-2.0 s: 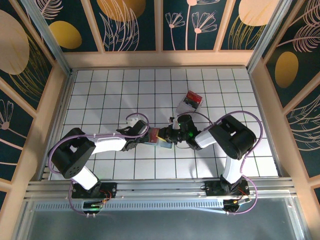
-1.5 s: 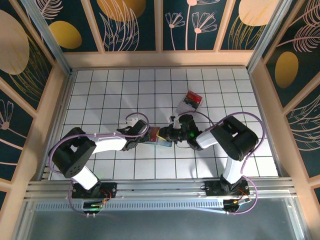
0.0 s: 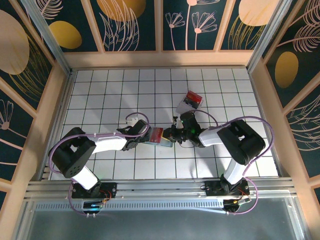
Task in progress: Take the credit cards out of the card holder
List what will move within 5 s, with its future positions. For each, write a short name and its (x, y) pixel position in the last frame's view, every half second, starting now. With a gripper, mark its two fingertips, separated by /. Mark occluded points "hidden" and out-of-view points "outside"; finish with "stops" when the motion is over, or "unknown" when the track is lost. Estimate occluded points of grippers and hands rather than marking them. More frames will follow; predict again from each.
green card holder with clear sleeves: (158, 136) (158, 136) (158, 136) (159, 135) (159, 135) (158, 134) (155, 134) stops
red credit card: (157, 135) (157, 135) (158, 135) (158, 134) (162, 130) (167, 125) (181, 105) (189, 93) stops
robot's left gripper: (128, 133)/(145, 130) (132, 128)/(149, 126) (135, 130)/(152, 129) (135, 130)/(152, 129) (135, 131)/(151, 128) (133, 130)/(149, 128) (128, 127)/(145, 125) (128, 124)/(145, 122) stops
robot's right gripper: (161, 135)/(161, 135) (161, 135)/(161, 135) (160, 133)/(161, 134) (159, 132)/(160, 132) (162, 130)/(162, 130) (169, 123)/(169, 123) (184, 99)/(184, 99) (191, 92)/(191, 92) (194, 93)/(194, 93) stops

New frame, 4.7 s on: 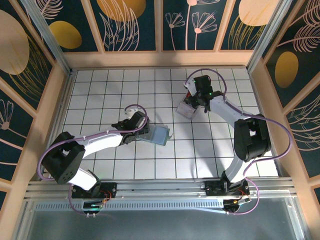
robot's left gripper: (127, 123)/(144, 120) (127, 123)/(144, 120) (126, 122)/(144, 120) (126, 122)/(144, 119) (127, 121)/(144, 118) (127, 121)/(144, 118) (127, 121)/(144, 118) (127, 121)/(144, 118) (127, 120)/(144, 117) (119, 115)/(137, 109) (107, 119)/(122, 111)
robot's right gripper: (193, 94)/(193, 94) (193, 96)/(193, 95) (191, 96)/(191, 96) (188, 95)/(188, 95) (188, 94)/(188, 94) (190, 94)/(190, 94) (191, 94)/(191, 94) (190, 97)/(191, 96) (191, 92)/(194, 90) (184, 92)/(189, 91) (155, 124)/(161, 123)

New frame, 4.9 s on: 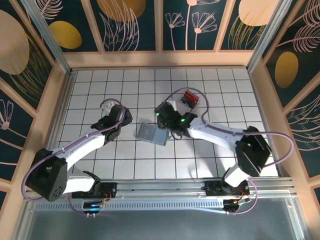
green card holder with clear sleeves: (153, 134) (153, 134) (154, 133) (156, 133) stops
robot's left gripper: (109, 118)/(125, 110) (108, 121)/(123, 112) (113, 122)/(127, 114) stops
robot's right gripper: (160, 118)/(166, 117) (147, 137)/(152, 135) (153, 141)/(157, 140) (158, 138)/(163, 137) (156, 134)/(163, 133) (152, 127)/(164, 126) (150, 126)/(162, 125) (148, 127)/(160, 126) (148, 131)/(154, 129) (152, 130)/(159, 128) (156, 128)/(164, 125)

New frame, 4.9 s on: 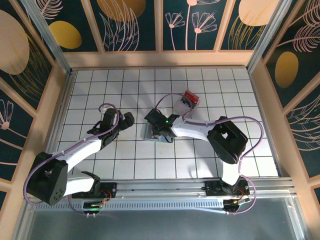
robot's left gripper: (114, 121)/(129, 114) (118, 116)/(135, 111) (130, 122)/(147, 123) (142, 121)/(159, 124) (130, 120)/(144, 117) (135, 125)/(144, 124) (142, 129)/(147, 128) stops
robot's right gripper: (155, 128)/(164, 126) (162, 132)/(171, 130) (165, 131)/(173, 130) (171, 121)/(179, 121) (170, 118)/(176, 119) (158, 128)/(162, 128) (155, 131)/(159, 132) (153, 131)/(157, 132) (153, 130)/(156, 131) stops

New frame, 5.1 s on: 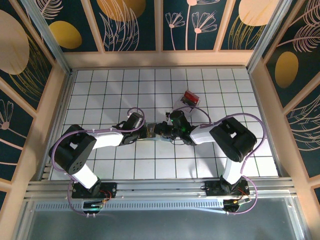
black credit card: (152, 130) (152, 130) (152, 130) (153, 130) (154, 130) (156, 130) (158, 130) (158, 130) (161, 127) (167, 122) (176, 106)
robot's left gripper: (144, 129)/(146, 129) (144, 129)/(146, 129) (144, 129)/(146, 129) (144, 129)/(146, 129) (144, 129)/(146, 129) (143, 129)/(145, 129) (151, 122)/(153, 122) (152, 126)/(154, 125) (152, 126)/(154, 125) (148, 124)/(150, 124) (143, 119)/(148, 118)
robot's right gripper: (152, 129)/(154, 130) (153, 130)/(154, 130) (154, 129)/(154, 130) (155, 129)/(156, 129) (157, 129)/(157, 129) (160, 131)/(160, 131) (160, 131)/(160, 131) (160, 129)/(161, 130) (160, 128)/(160, 128) (167, 121)/(167, 121) (176, 100)/(176, 100)

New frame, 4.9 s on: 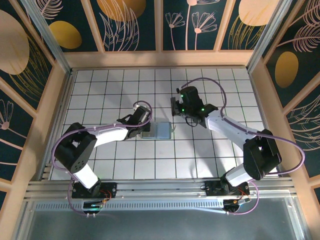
black credit card: (174, 106) (186, 104) stops
robot's left gripper: (143, 120)/(147, 120) (135, 115)/(151, 114) (131, 115)/(148, 112) (130, 115)/(147, 112) (130, 115)/(147, 112) (129, 115)/(147, 113) (126, 116)/(143, 111) (112, 124)/(126, 115) (106, 130)/(119, 118) stops
robot's right gripper: (173, 104)/(173, 104) (185, 97)/(185, 97) (186, 95)/(186, 95) (187, 98)/(187, 98) (187, 100)/(187, 100) (186, 101)/(188, 99) (186, 91)/(190, 89) (156, 114)/(163, 112) (142, 132)/(151, 128) (142, 134)/(151, 131) (144, 133)/(149, 131)

